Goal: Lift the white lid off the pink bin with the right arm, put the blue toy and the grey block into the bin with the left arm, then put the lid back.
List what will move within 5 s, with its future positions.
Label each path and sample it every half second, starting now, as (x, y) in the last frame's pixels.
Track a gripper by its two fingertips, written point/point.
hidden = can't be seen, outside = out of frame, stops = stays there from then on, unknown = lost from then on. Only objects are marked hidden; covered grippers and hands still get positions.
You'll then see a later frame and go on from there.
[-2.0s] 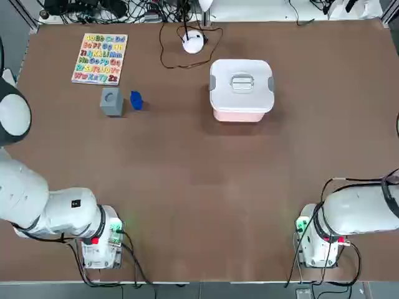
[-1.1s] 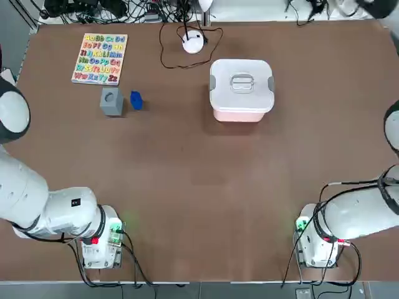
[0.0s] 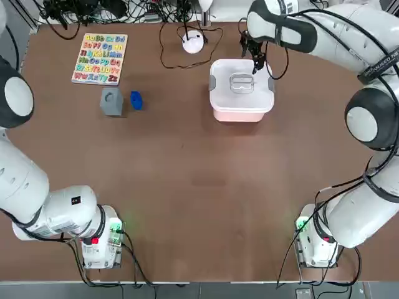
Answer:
white lid: (242, 85) (242, 85) (242, 85) (242, 85) (242, 85) (243, 85) (244, 87) (245, 86) (246, 84) (249, 78) (259, 66)
blue toy: (136, 100) (136, 100) (136, 100) (136, 100) (136, 100) (136, 100) (135, 100) (134, 99) (133, 97) (133, 88) (135, 65)
left gripper: (66, 28)/(84, 24) (75, 42)/(95, 38) (100, 55)/(118, 52) (115, 69)/(132, 67) (124, 87)/(140, 86) (127, 100)/(142, 98) (129, 101)/(140, 100) (128, 100)/(140, 98) (128, 98)/(139, 97) (128, 88)/(139, 87) (130, 64)/(141, 62)
right gripper: (243, 57)/(254, 74) (239, 60)/(250, 77) (240, 65)/(251, 82) (241, 67)/(251, 83) (243, 71)/(249, 81) (244, 73)/(247, 75) (244, 73)/(247, 74) (245, 73)/(247, 74) (247, 71)/(249, 72) (249, 64)/(251, 65) (259, 49)/(261, 51)

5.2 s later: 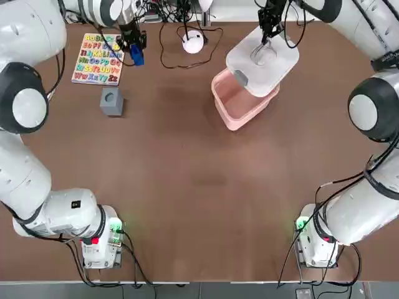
white lid: (262, 60) (274, 57) (286, 53) (292, 52) (294, 52) (294, 52) (295, 52) (298, 52) stops
blue toy: (137, 55) (173, 57) (210, 59) (227, 80) (231, 108) (234, 111) stops
grey block: (112, 102) (112, 102) (112, 102) hidden hidden (112, 102) (112, 102) (112, 102) (112, 102) (112, 102) (117, 91)
left gripper: (131, 55)/(142, 52) (168, 57)/(179, 54) (204, 60)/(215, 56) (220, 68)/(233, 61) (212, 73)/(229, 63) (166, 56)/(184, 51) (128, 71)/(146, 65) (117, 87)/(134, 82) (109, 99)/(124, 96) (108, 99)/(121, 96) (112, 87)/(123, 84)
right gripper: (262, 44)/(265, 45) (275, 39)/(277, 41) (287, 35)/(289, 37) (293, 34)/(295, 35) (294, 34)/(296, 35) (294, 34)/(297, 35) (295, 34)/(298, 35) (298, 35)/(300, 36) stops

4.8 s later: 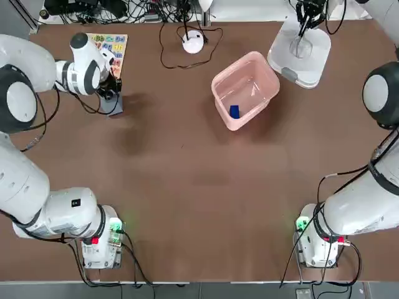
white lid: (299, 53) (299, 53) (299, 53) (299, 53) (299, 53) (293, 54) (282, 56) (271, 59) (260, 67) (255, 73) (251, 78)
grey block: (112, 102) (124, 76) (165, 60) (212, 60) (233, 74) (240, 84) (246, 87) (252, 91) hidden hidden hidden
left gripper: (107, 98)/(118, 95) (119, 71)/(130, 67) (158, 54)/(169, 49) (204, 56)/(214, 50) (225, 72)/(235, 65) outside outside outside outside outside outside
right gripper: (299, 35)/(302, 37) (299, 35)/(302, 37) (299, 35)/(302, 37) (299, 35)/(302, 37) (299, 35)/(302, 37) (293, 37)/(295, 38) (282, 39)/(284, 41) (271, 42)/(273, 43) (260, 51)/(262, 52) (254, 57)/(257, 59) (251, 62)/(254, 63)

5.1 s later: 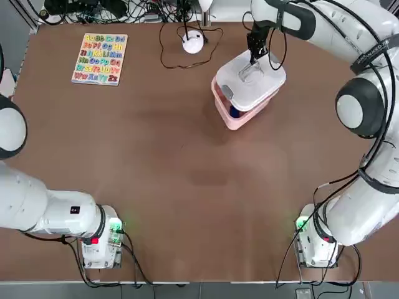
white lid: (251, 78) (248, 84) (246, 89) (244, 92) (244, 92) (244, 90) stops
right gripper: (251, 63)/(253, 64) (248, 68)/(251, 69) (246, 73)/(248, 74) (245, 75)/(247, 76) (245, 75)/(247, 76) (245, 74)/(247, 75) (246, 68)/(251, 70) (252, 57)/(262, 60) (257, 45)/(273, 50) (277, 31)/(296, 34) (309, 16)/(329, 16)

